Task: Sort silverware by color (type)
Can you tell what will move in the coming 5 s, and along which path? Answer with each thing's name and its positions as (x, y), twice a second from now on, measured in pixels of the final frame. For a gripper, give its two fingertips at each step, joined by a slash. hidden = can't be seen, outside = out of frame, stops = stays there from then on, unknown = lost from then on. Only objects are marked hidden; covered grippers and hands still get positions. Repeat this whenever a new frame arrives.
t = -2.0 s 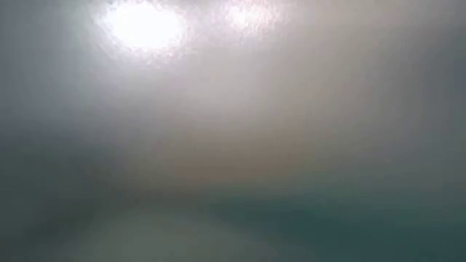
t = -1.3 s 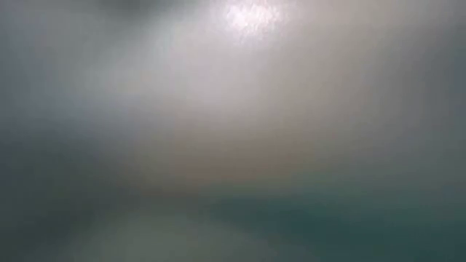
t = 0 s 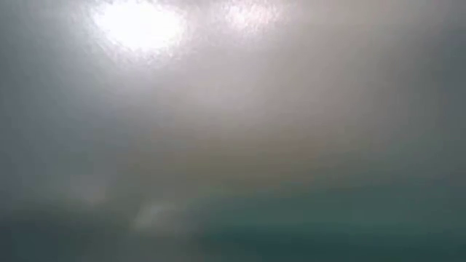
robot's left gripper: outside outside outside (91, 63)/(91, 63) outside (197, 4)/outside outside outside outside outside outside

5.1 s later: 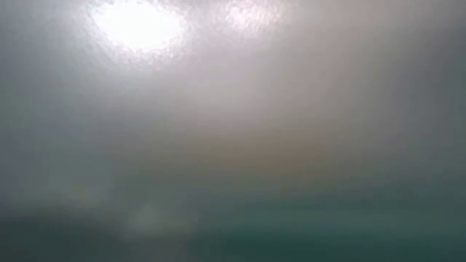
robot's left gripper: outside outside outside outside outside (42, 98)/(41, 98) (180, 54)/(181, 54) (238, 53)/(238, 53) (235, 80)/(240, 76) (169, 109)/(175, 110) (160, 136)/(162, 140)

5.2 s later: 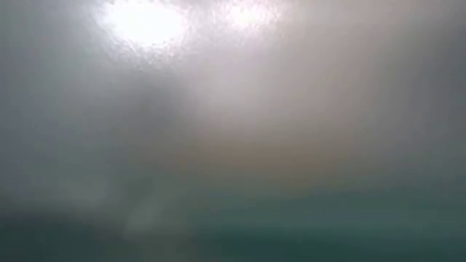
robot's left gripper: (164, 141)/(167, 145) (158, 152)/(161, 153) (154, 158)/(156, 159) (156, 158)/(156, 158) (163, 134)/(163, 134) (188, 98)/(188, 98) (203, 102)/(203, 101) (194, 106)/(195, 103) (167, 65)/(168, 61) (121, 70)/(119, 60) (129, 61)/(126, 54)

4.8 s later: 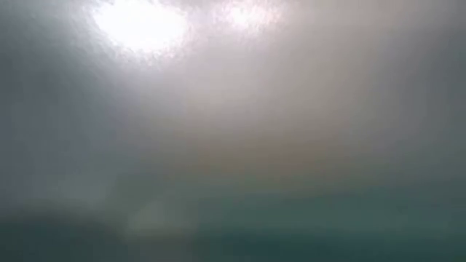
robot's left gripper: (123, 74)/(120, 65) (131, 59)/(127, 53) (134, 66)/(133, 61) (134, 67)/(134, 60) (130, 72)/(129, 65) (127, 69)/(127, 62) (122, 41)/(119, 32) (124, 36)/(123, 28) (126, 39)/(126, 32) (129, 44)/(128, 36) (131, 49)/(131, 42)

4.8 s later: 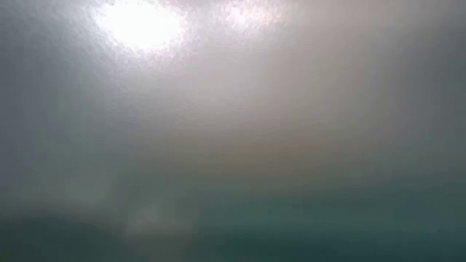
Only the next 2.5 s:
robot's left gripper: (130, 47)/(130, 40) (133, 53)/(133, 46) (135, 59)/(136, 52) (137, 64)/(138, 58) (138, 69)/(139, 63) (139, 74)/(140, 69)

